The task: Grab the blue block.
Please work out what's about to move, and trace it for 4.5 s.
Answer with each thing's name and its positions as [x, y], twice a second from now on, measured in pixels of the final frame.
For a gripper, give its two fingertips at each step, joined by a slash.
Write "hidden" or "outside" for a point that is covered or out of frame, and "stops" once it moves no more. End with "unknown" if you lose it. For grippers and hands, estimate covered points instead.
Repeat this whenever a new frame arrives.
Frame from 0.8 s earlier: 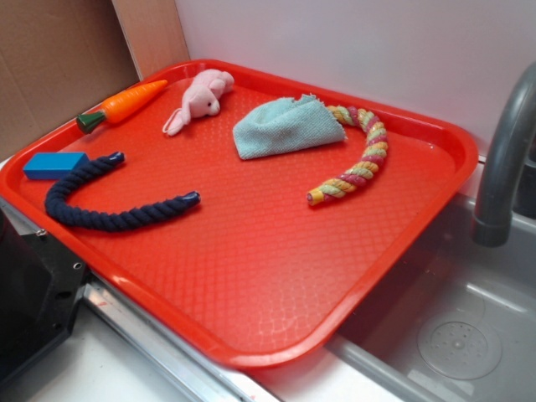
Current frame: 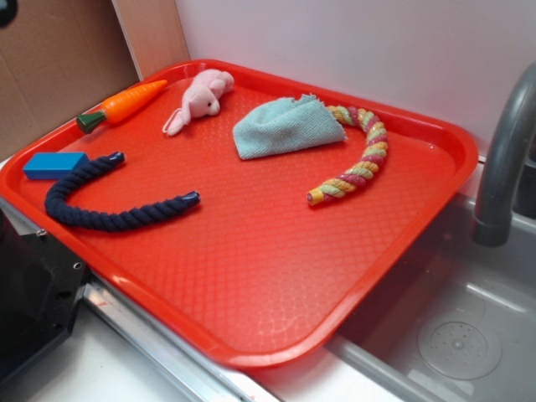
blue block: [56, 166] [56, 166] [56, 166] [56, 165] [56, 164] [56, 165] [54, 167] [63, 174] [66, 121] [86, 68]
navy blue rope: [106, 199] [106, 199] [106, 199] [107, 200] [108, 200] [109, 200] [110, 201] [127, 208] [131, 209] [131, 209]
robot's right gripper: outside/[14, 17] [39, 41]/[21, 77] [77, 78]/[42, 117] [93, 112]/[61, 151] [96, 142]/[68, 179] [95, 147]/[67, 184] [93, 152]/[73, 182] [95, 153]/[83, 183] [87, 102]/[100, 130] [106, 43]/[139, 61]

